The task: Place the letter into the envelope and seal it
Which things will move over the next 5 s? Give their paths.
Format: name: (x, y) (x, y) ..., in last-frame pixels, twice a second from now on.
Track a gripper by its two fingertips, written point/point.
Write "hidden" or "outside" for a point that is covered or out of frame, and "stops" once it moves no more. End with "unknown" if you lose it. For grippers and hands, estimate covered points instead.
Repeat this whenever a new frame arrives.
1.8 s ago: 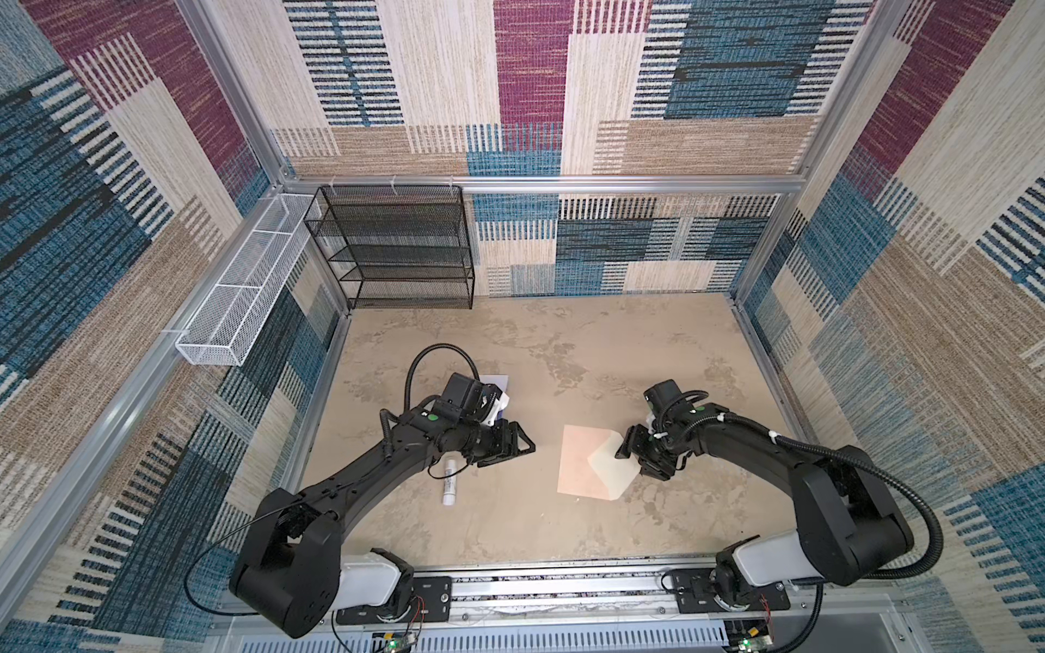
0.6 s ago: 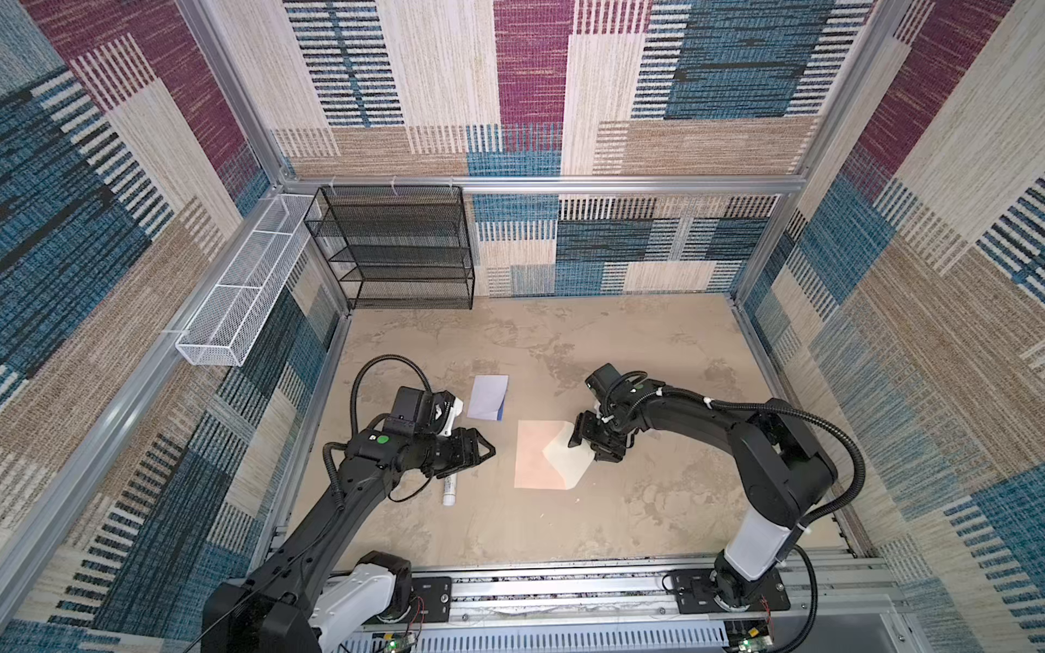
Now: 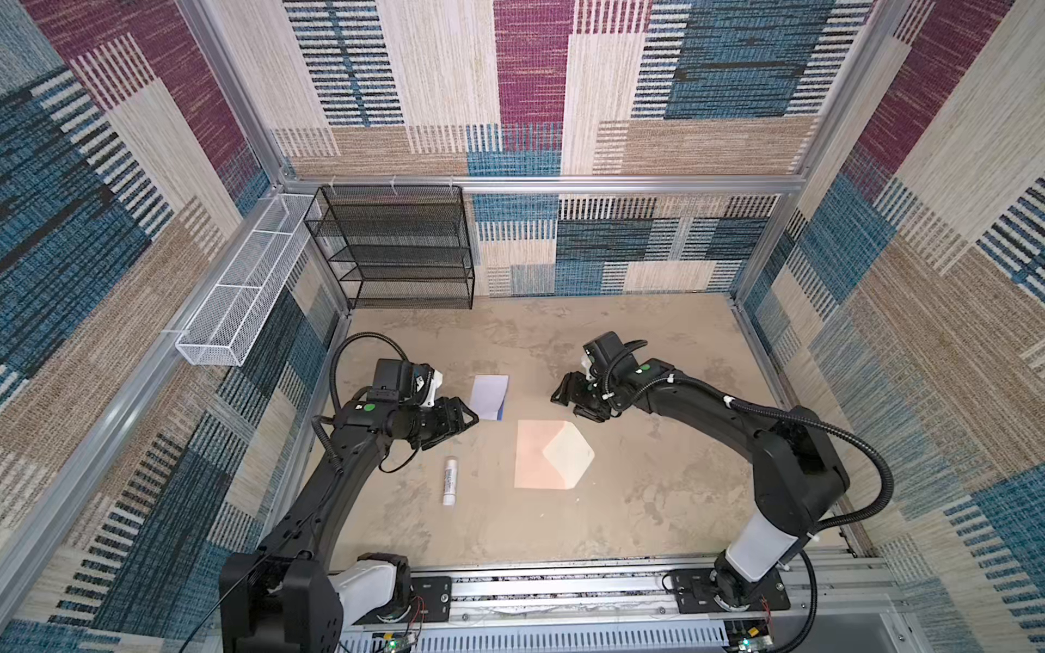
folded white letter: (488, 397) (488, 397) (487, 397) (487, 397) (487, 397) (493, 393) (498, 387) (500, 389) (506, 396) (513, 400) (514, 396)
robot's left gripper: (455, 430)/(477, 419) (451, 427)/(473, 415) (448, 431)/(469, 419) (448, 431)/(469, 419) (447, 431)/(468, 419) (441, 422)/(462, 410) (456, 405)/(471, 390) (472, 403)/(484, 386) (490, 399)/(498, 384) (505, 394)/(509, 386) (508, 384)/(509, 383)
robot's right gripper: (551, 399)/(572, 410) (500, 393)/(513, 402) (492, 399)/(501, 406) (497, 406)/(509, 415) (493, 404)/(499, 409) (494, 393)/(494, 393) (509, 390)/(510, 390) (511, 393)/(511, 393) (517, 402)/(517, 402) (529, 407)/(529, 407) (536, 404)/(545, 412)

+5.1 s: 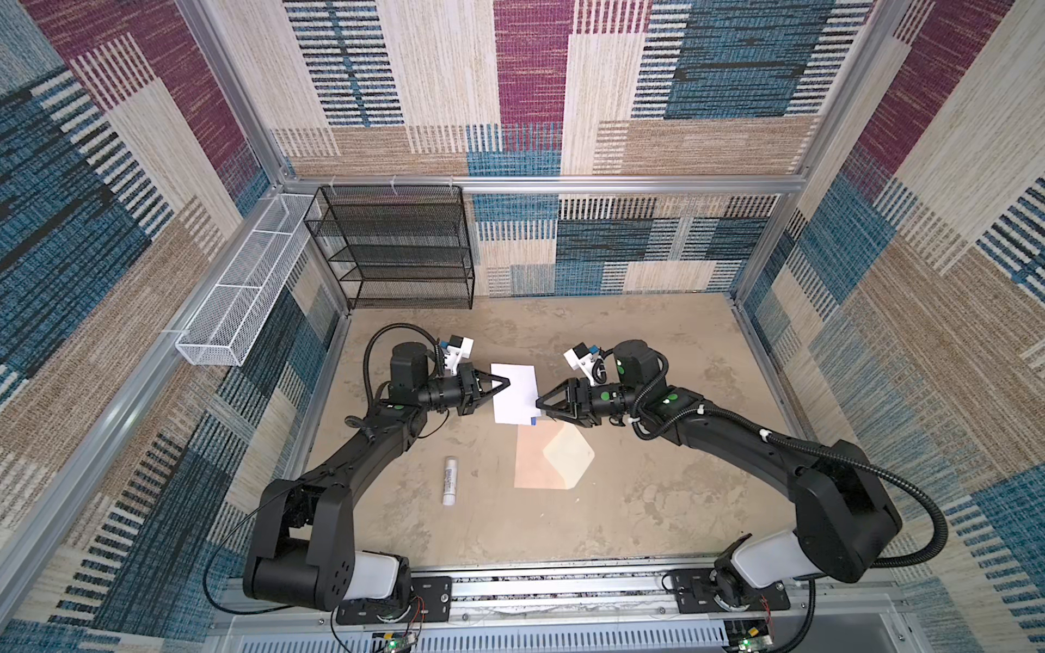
folded white letter: (514, 395) (523, 396) (529, 397) (534, 396) (552, 397) (584, 441) (584, 447) (582, 451) stops
robot's left gripper: (509, 383)/(509, 383) (518, 384)/(518, 384) (522, 385)/(522, 385) (527, 387)/(527, 387) (513, 395)/(524, 385) (508, 454)/(522, 447) (512, 458)/(525, 451) (515, 460)/(528, 452) stops
robot's right gripper: (537, 404)/(547, 413) (530, 400)/(539, 410) (531, 400)/(533, 403) (530, 401)/(531, 403) (551, 400)/(551, 401) (585, 452)/(585, 452) (588, 459)/(589, 459) (584, 459)/(585, 459) stops

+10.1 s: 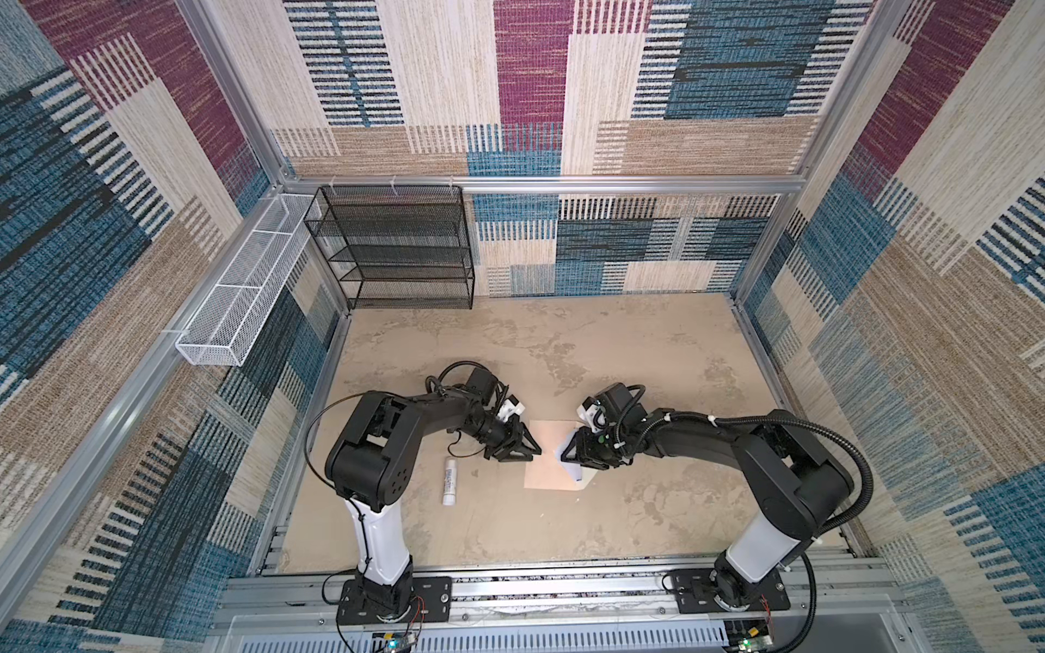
robot's right gripper: (563, 458)/(574, 462) (569, 451)/(589, 455) (573, 452)/(592, 456) (570, 455)/(588, 460) (566, 454)/(584, 459) (563, 453)/(581, 458) (559, 454)/(577, 459) (555, 454)/(573, 458) (556, 445)/(580, 449) stops

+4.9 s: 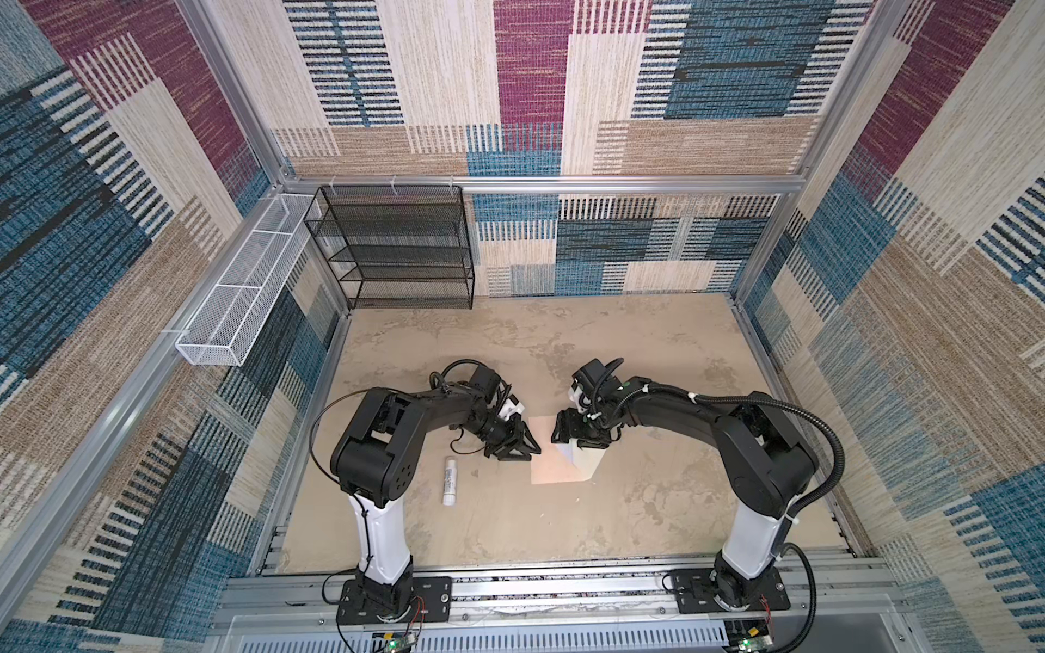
robot's left gripper: (531, 458)/(541, 452) (531, 458)/(541, 452) (531, 455)/(542, 448) (530, 446)/(541, 439) (499, 426)/(515, 422) (448, 467)/(473, 458) (437, 484)/(465, 477) (445, 479)/(467, 474) (446, 485)/(461, 483) (452, 484)/(462, 483) (460, 484)/(470, 484)
robot's right gripper: (552, 441)/(577, 445) (547, 436)/(572, 441) (552, 436)/(578, 439) (551, 423)/(576, 426) (569, 404)/(593, 400) (579, 423)/(597, 407) (574, 436)/(588, 418) (571, 440)/(585, 423) (569, 439)/(584, 423) stops

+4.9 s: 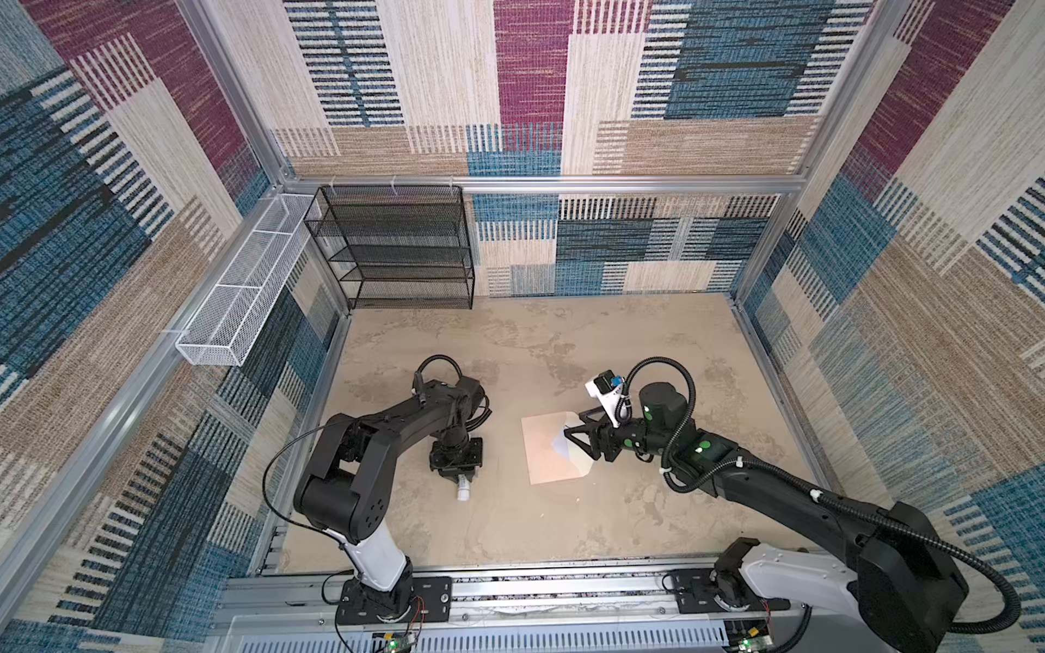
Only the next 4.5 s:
white glue stick: (464, 478) (464, 485) (464, 485) (464, 485) (465, 485) (467, 485) (468, 486) (514, 415) (547, 374) (558, 368)
robot's left gripper: (461, 482)/(471, 482) (456, 497)/(473, 495) (453, 502)/(472, 501) (457, 486)/(474, 484) (460, 488)/(474, 487) (460, 493)/(475, 491) (464, 494)/(474, 493) (509, 414)/(519, 414) (550, 370)/(558, 372) (561, 368)/(569, 371)
robot's right gripper: (565, 433)/(579, 418) (564, 431)/(579, 416) (568, 430)/(583, 415) (571, 430)/(587, 415) (572, 430)/(589, 415) (575, 428)/(591, 414) (576, 427)/(593, 413) (575, 375)/(592, 371) (565, 353)/(580, 356) (559, 347)/(575, 352)

